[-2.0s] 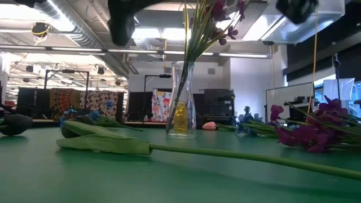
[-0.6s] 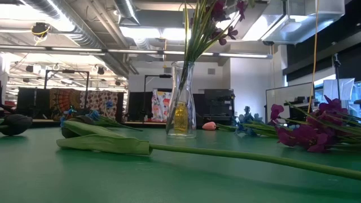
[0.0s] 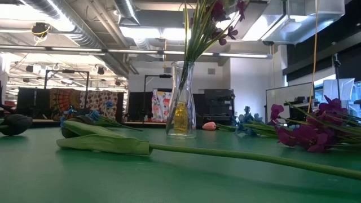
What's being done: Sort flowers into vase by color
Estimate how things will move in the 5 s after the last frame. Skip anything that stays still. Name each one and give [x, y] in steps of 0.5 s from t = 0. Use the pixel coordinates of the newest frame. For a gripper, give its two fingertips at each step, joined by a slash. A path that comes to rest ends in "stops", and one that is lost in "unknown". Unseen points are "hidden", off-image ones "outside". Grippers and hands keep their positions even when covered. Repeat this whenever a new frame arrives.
pink tulip: hidden hidden hidden hidden hidden hidden hidden hidden [182, 24] [185, 36] [185, 39]
robot's left gripper: outside outside outside outside outside outside outside [165, 11]/[165, 11] [180, 39]/[180, 39] [185, 47]/[185, 47] [184, 50]/[184, 50]
robot's right gripper: outside outside outside outside outside outside outside outside outside/[246, 6] [246, 11]/[248, 18] [247, 7]/[249, 15]

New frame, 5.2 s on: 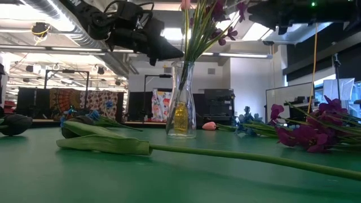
pink tulip: [185, 42] [183, 47] [183, 55] [182, 63] [183, 70] [191, 76] [194, 77] stops
robot's left gripper: [182, 54]/[182, 54] [180, 58]/[180, 58] [179, 71]/[179, 71] [178, 75]/[178, 75] [176, 81]/[178, 80] [168, 68]/[171, 64] [151, 37]/[153, 32] stops
robot's right gripper: [248, 10]/[249, 18] [256, 23]/[256, 32] [255, 28]/[255, 36] [254, 30]/[255, 38] [254, 30]/[255, 38] [253, 46]/[257, 53] [252, 56]/[257, 59] [249, 84]/[255, 87] [244, 112]/[251, 113] [242, 129]/[248, 128] [247, 130]/[248, 130]

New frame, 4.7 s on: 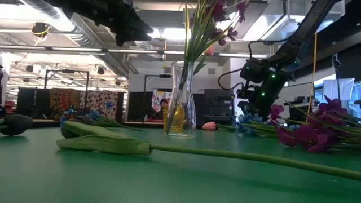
pink tulip: [232, 127] [239, 127] [246, 85] [238, 44] [226, 10] [204, 4] [192, 3] [188, 3] stops
robot's left gripper: [151, 38]/[152, 32] [151, 38]/[152, 32] [152, 34]/[153, 27] [159, 11]/[160, 4] [170, 9]/[171, 3] [176, 7]/[177, 1] [178, 5]/outside [178, 19]/[179, 13] [179, 5]/outside [179, 6]/[179, 1] [179, 5]/[179, 2]
robot's right gripper: [243, 130]/[248, 129] [251, 126]/[252, 126] [252, 83]/[252, 83] [245, 25]/[245, 26] [222, 0]/[222, 1] outside outside outside outside outside outside

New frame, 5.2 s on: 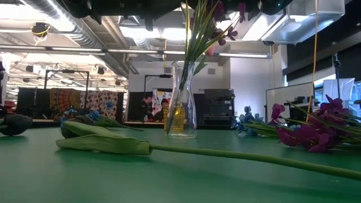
pink tulip: [188, 3] [185, 4] [175, 9] [166, 19] [164, 32] [166, 41] [166, 42] [168, 46] [171, 61] [167, 60] [162, 60]
robot's left gripper: [179, 4]/[179, 3] [179, 5]/[179, 5] [176, 21]/[176, 21] [167, 40]/[167, 40] [165, 45]/[165, 45] [168, 55]/[168, 55] [167, 56]/[167, 56] [168, 59]/[168, 59] [171, 71]/[172, 71] [158, 69]/[163, 66] [143, 39]/[147, 35]
robot's right gripper: outside outside outside/[200, 0] [216, 2]/[220, 12] [230, 19]/[234, 29] [237, 26]/[240, 39] [244, 11]/[243, 28] [245, 9]/[243, 27] [245, 10]/[242, 28] [251, 4]/[245, 23] [256, 16]/[251, 33]

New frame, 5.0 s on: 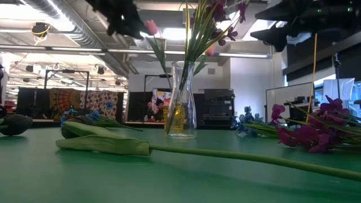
blue flower bunch: [264, 127] [264, 127] [264, 127] [264, 127] [263, 126] [263, 126] [267, 121] [267, 97] [267, 68] [263, 38] [248, 0]
purple flower bunch: [322, 127] [322, 127] [322, 127] [322, 127] [322, 127] [322, 127] [322, 126] [319, 126] [315, 127] [311, 128] [311, 128]
robot's left gripper: [143, 39]/[147, 35] [141, 19]/[144, 13] [130, 4]/outside outside [142, 0]/outside [144, 7]/outside [144, 6]/outside [144, 4]/outside [145, 2]/outside [145, 1]/outside outside
robot's right gripper: [256, 16]/[251, 33] [272, 46]/[267, 63] [275, 84]/[278, 92] [276, 120]/[283, 122] [271, 132]/[278, 132] [270, 135]/[278, 134] [267, 124]/[270, 125] [258, 97]/[258, 97] [259, 63]/[259, 63] [258, 24]/[258, 24] outside

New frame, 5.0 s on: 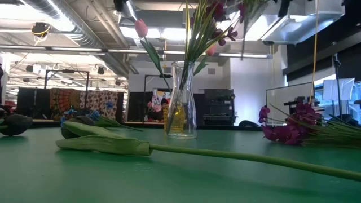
blue flower bunch: [248, 0] [232, 0] [217, 0] [203, 0] [200, 0] [198, 0] [189, 0] [173, 0] [162, 0] [159, 5] [164, 27]
robot's left gripper: outside outside [186, 2]/outside [192, 2]/outside outside outside outside outside [164, 2]/[164, 2] [153, 34]/[153, 34] [162, 55]/[162, 55]
robot's right gripper: outside outside outside outside outside outside outside outside outside outside/[244, 7] [244, 2]/[243, 16]

